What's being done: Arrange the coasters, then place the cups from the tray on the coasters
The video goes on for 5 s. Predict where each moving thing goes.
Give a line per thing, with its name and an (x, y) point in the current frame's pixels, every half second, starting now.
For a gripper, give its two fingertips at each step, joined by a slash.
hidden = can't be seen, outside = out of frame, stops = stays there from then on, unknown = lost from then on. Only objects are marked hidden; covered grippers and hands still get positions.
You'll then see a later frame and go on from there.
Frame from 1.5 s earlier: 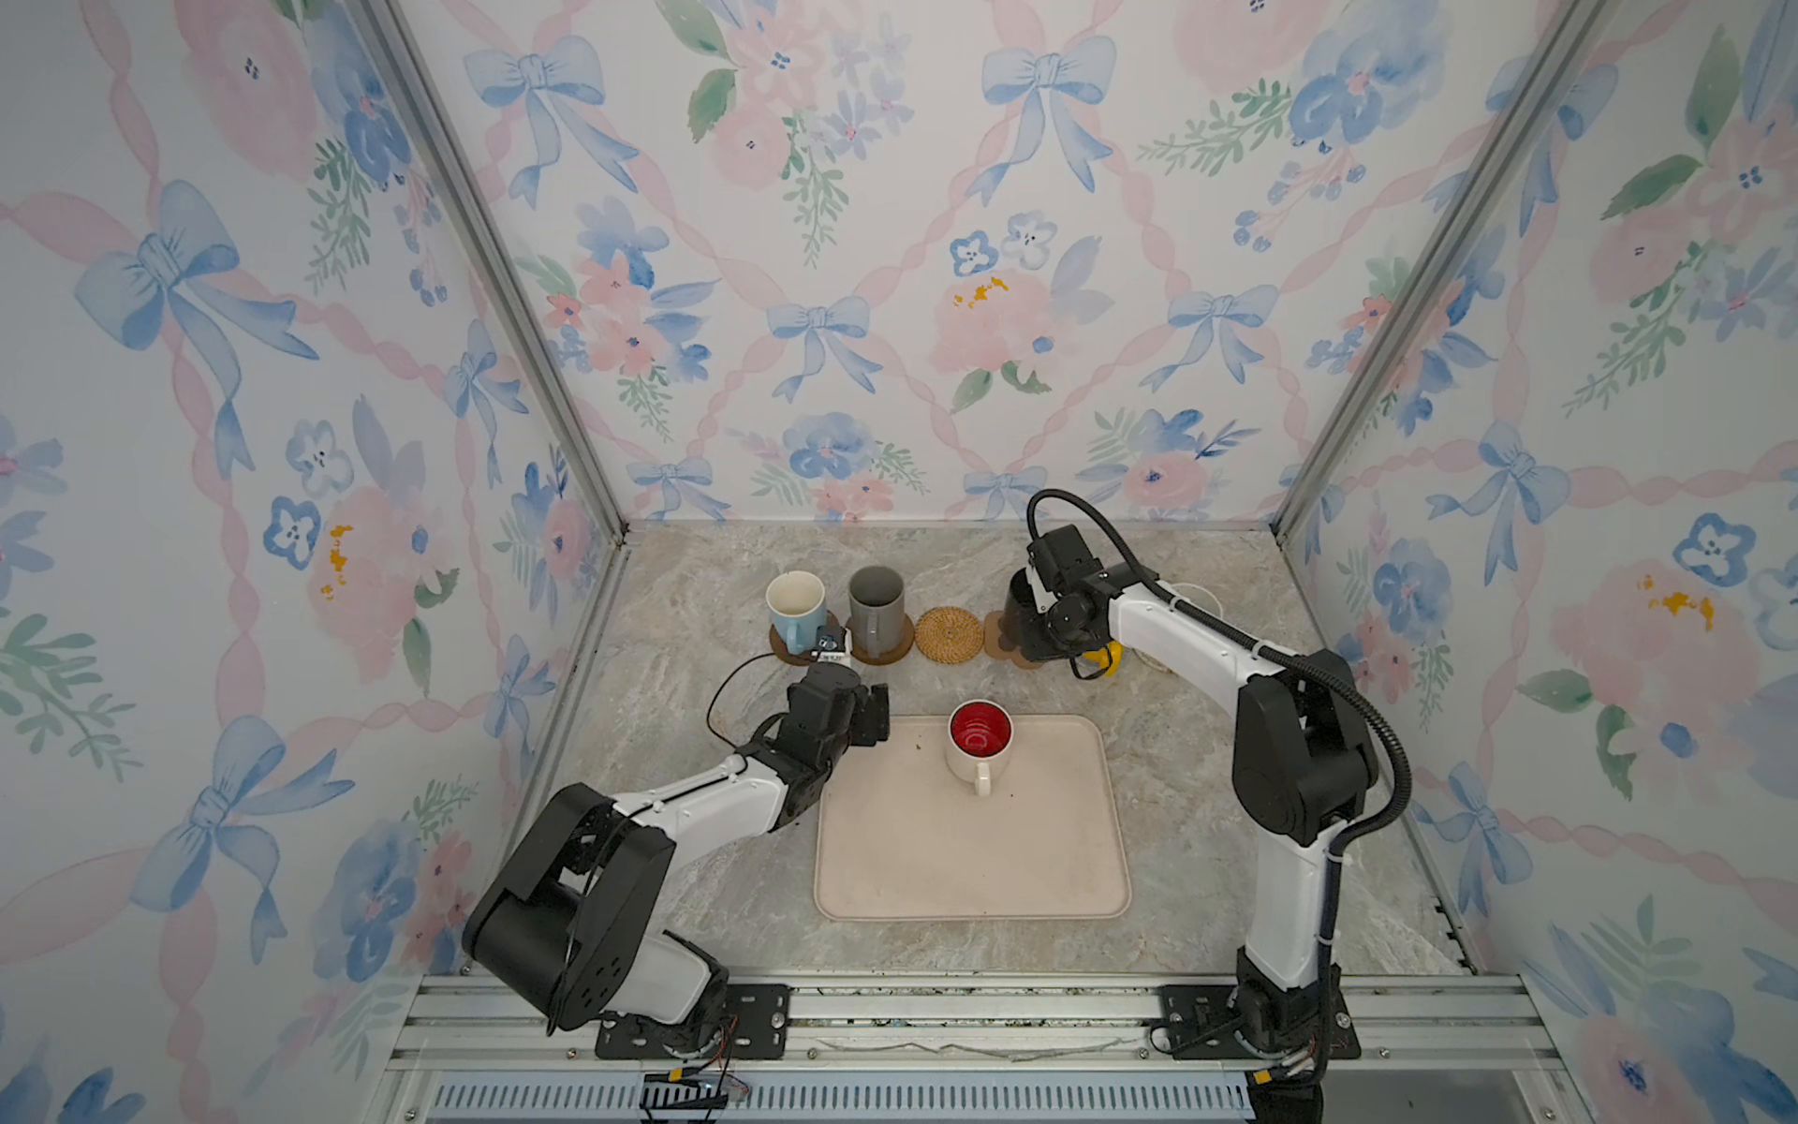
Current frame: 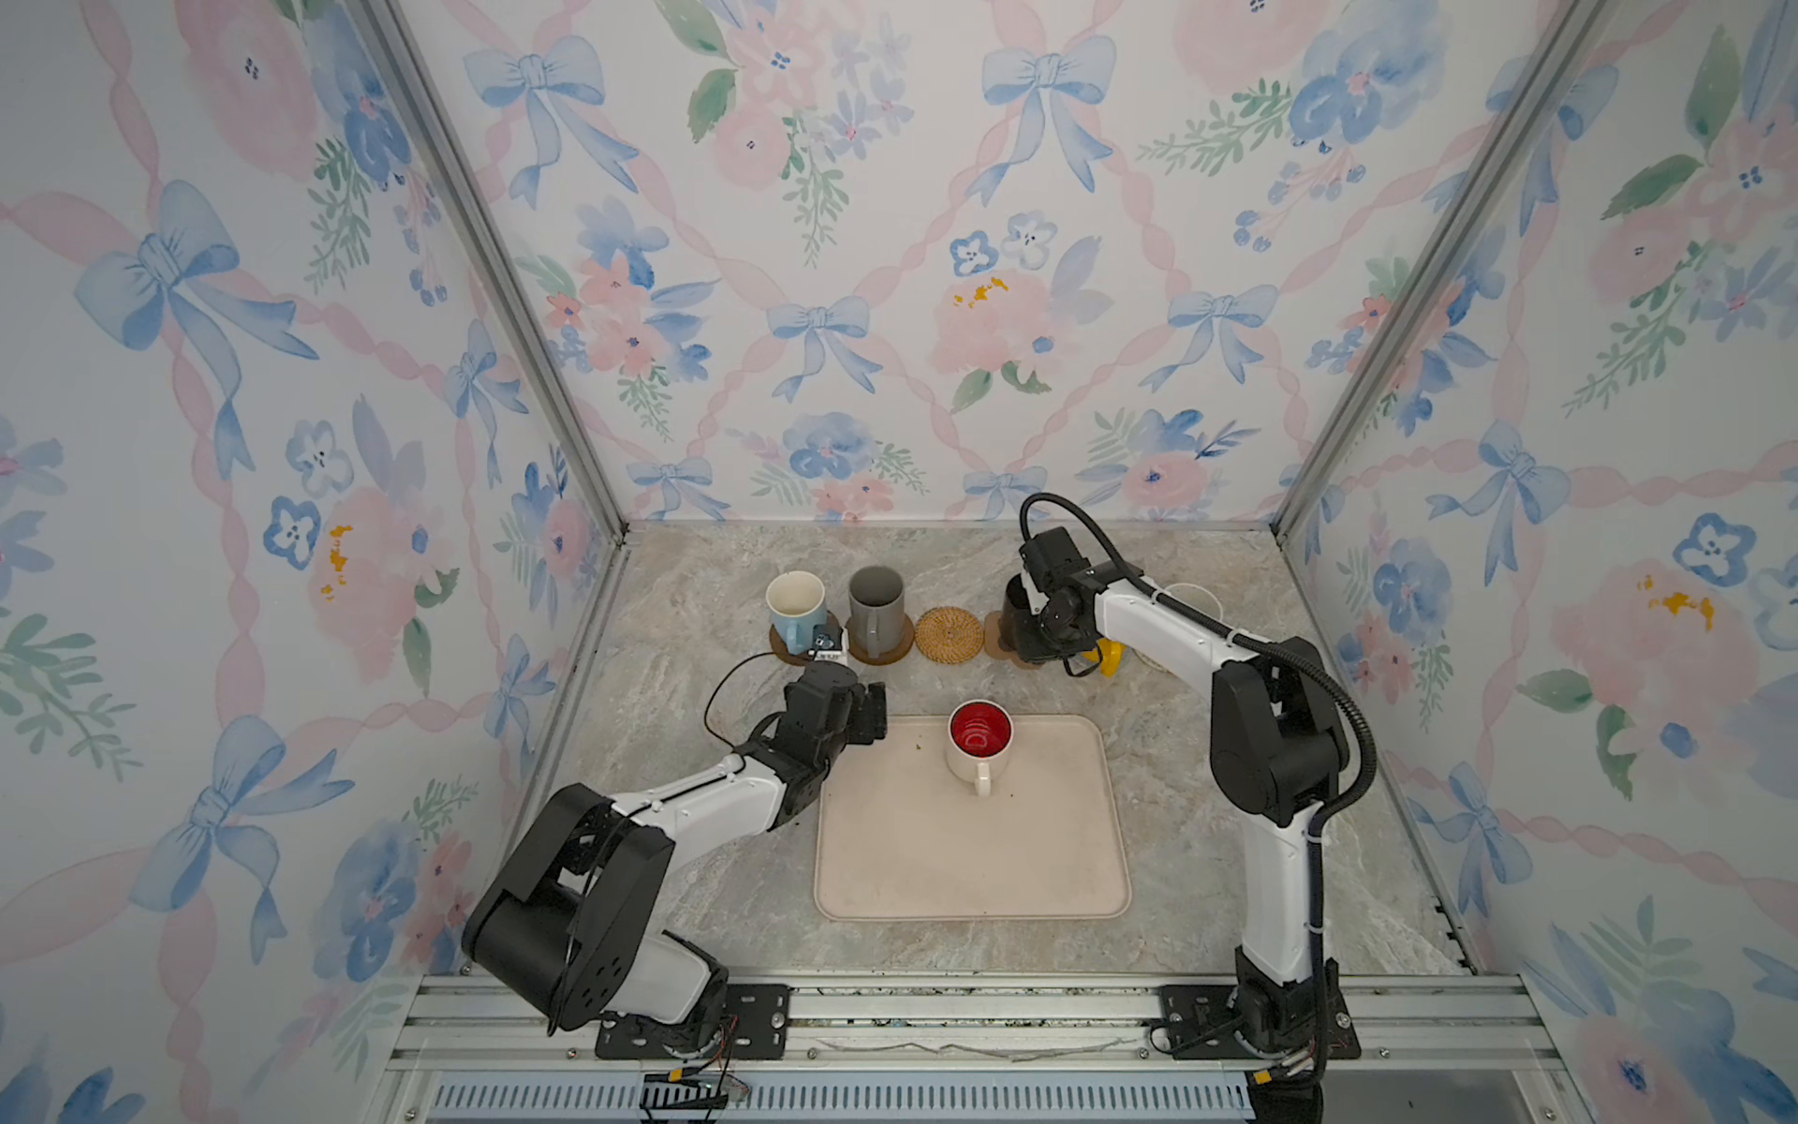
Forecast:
robot's left gripper: (825, 687)/(880, 689) (825, 686)/(880, 687) (825, 686)/(879, 688) (824, 686)/(878, 687) (826, 682)/(879, 682) (858, 675)/(906, 678) (912, 747)/(959, 761) (932, 784)/(978, 799) (949, 785)/(995, 800) (963, 778)/(1010, 793) (957, 773)/(1001, 786)
robot's right gripper: (1031, 648)/(1040, 646) (1030, 651)/(1039, 650) (1027, 651)/(1041, 649) (1024, 653)/(1051, 651) (1045, 618)/(1080, 616) (1046, 580)/(1089, 582) (1060, 614)/(1105, 617) (1103, 621)/(1150, 629) stops

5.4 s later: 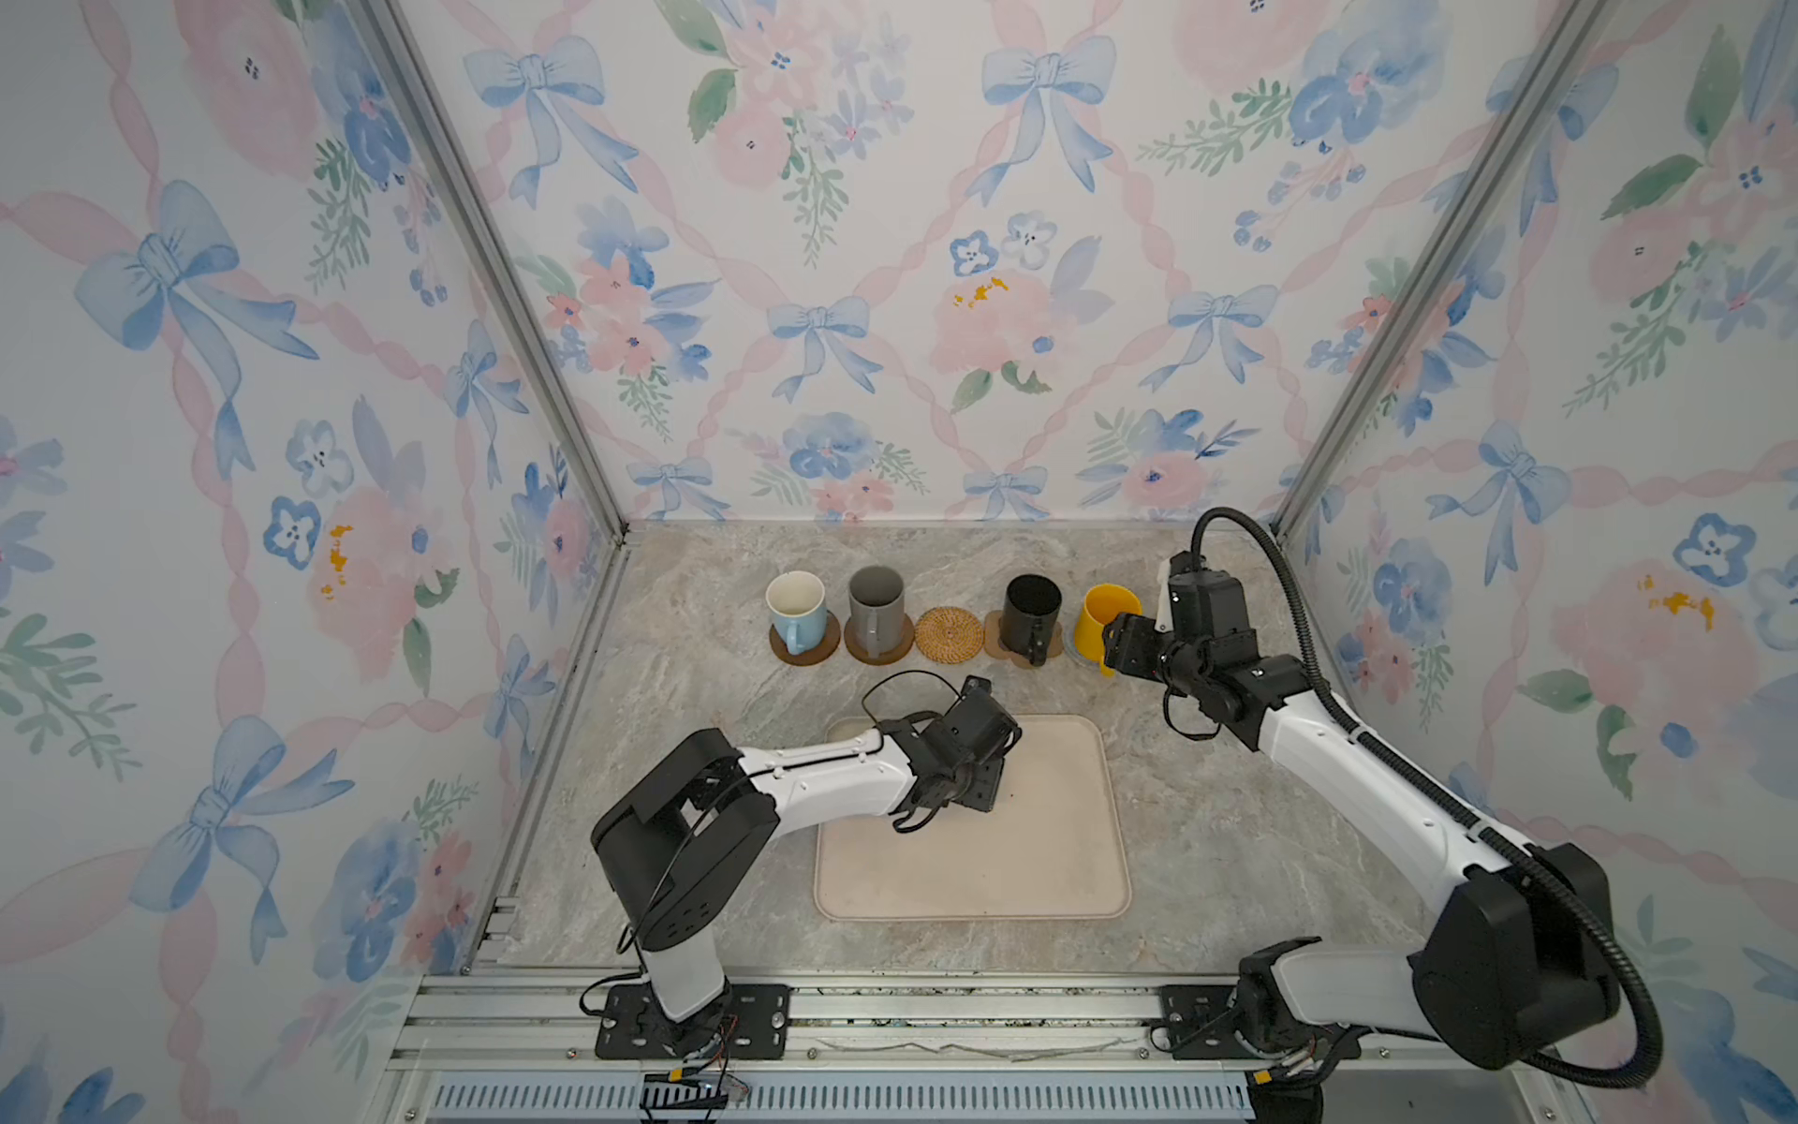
robot's left gripper: (951, 768)/(991, 780) (954, 773)/(983, 782) (965, 778)/(970, 779) (965, 776)/(970, 778) (964, 776)/(969, 777) (959, 754)/(964, 755) (958, 685)/(963, 687) (944, 642)/(949, 643) stops

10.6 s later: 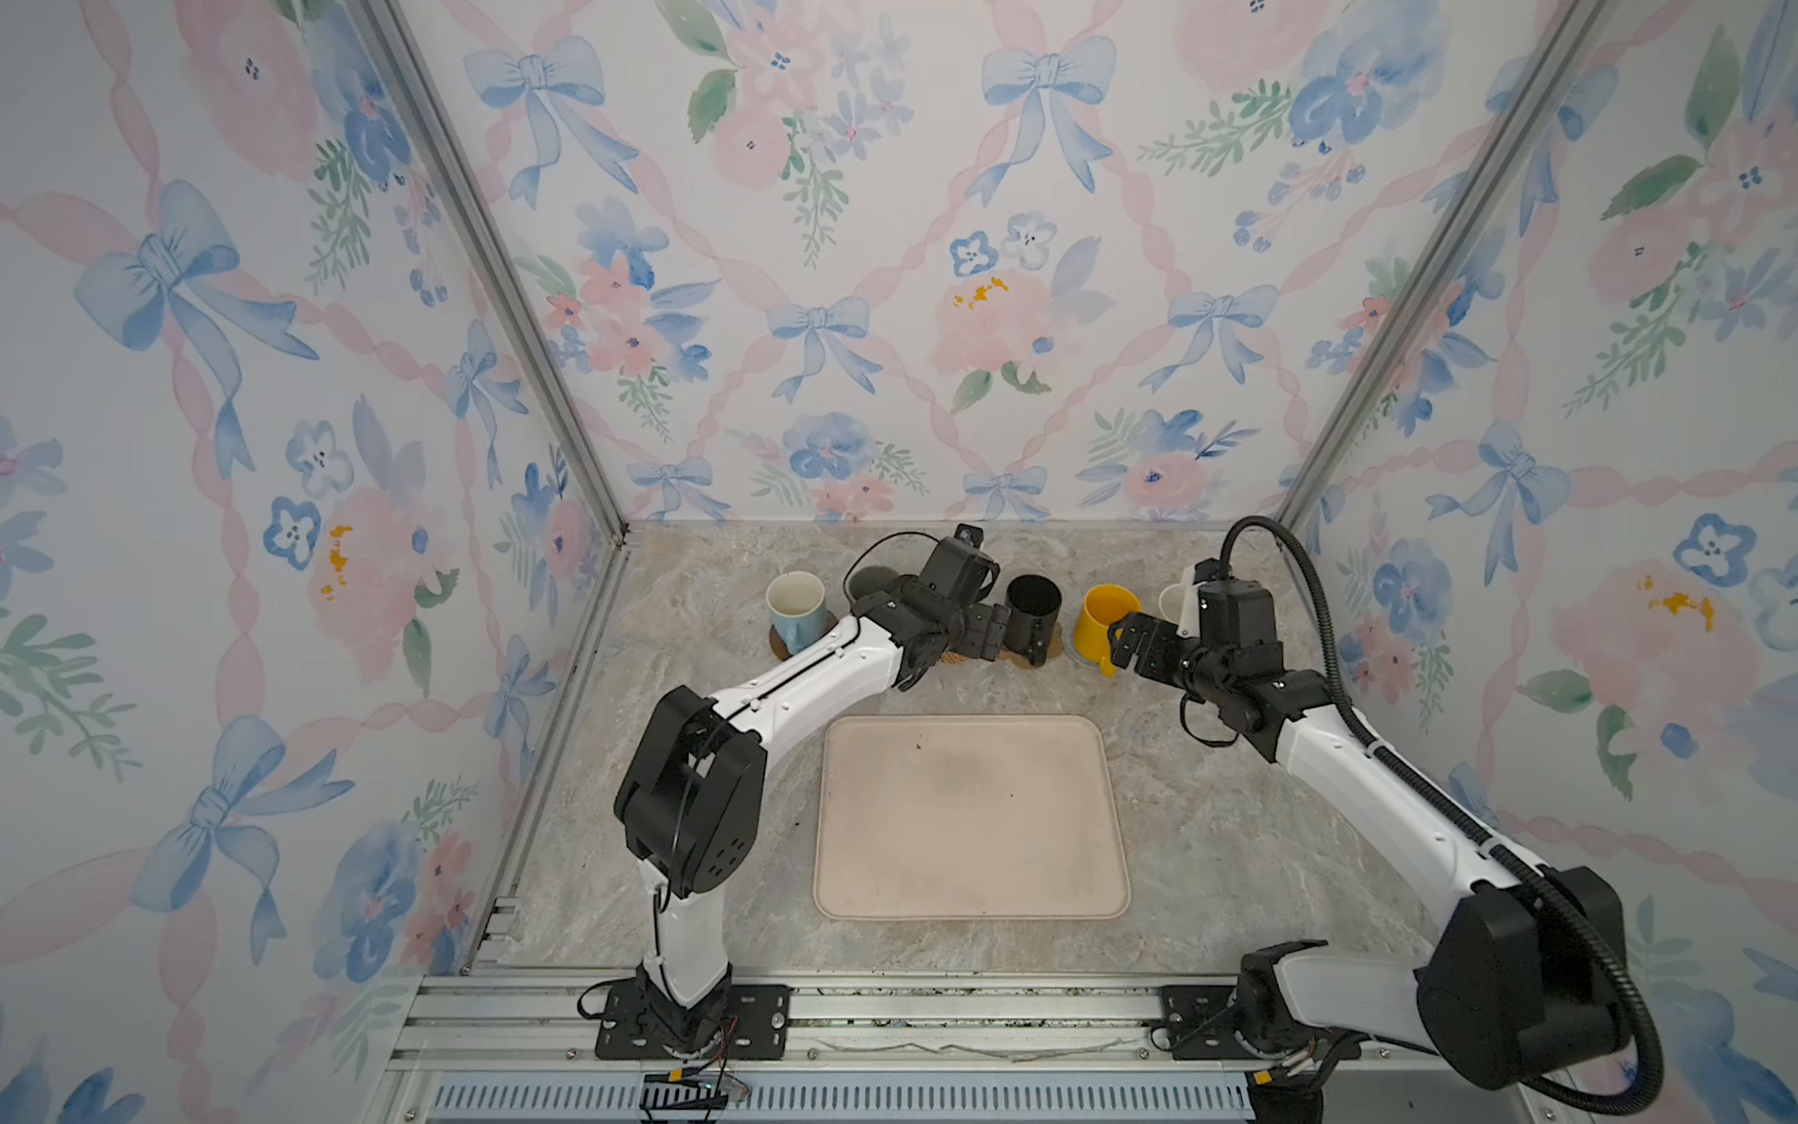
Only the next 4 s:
robot's left gripper: (933, 606)/(996, 623) (908, 612)/(976, 632) (843, 633)/(915, 656) (737, 673)/(810, 679) (699, 686)/(771, 683) (701, 690)/(771, 689) (706, 687)/(777, 690) (724, 703)/(793, 716) (729, 701)/(797, 717)
robot's right gripper: (1112, 629)/(1173, 649) (1119, 626)/(1181, 646) (1136, 635)/(1204, 639) (1159, 678)/(1230, 677) (1163, 685)/(1228, 689) (1164, 671)/(1228, 675) (1158, 674)/(1221, 676) stops

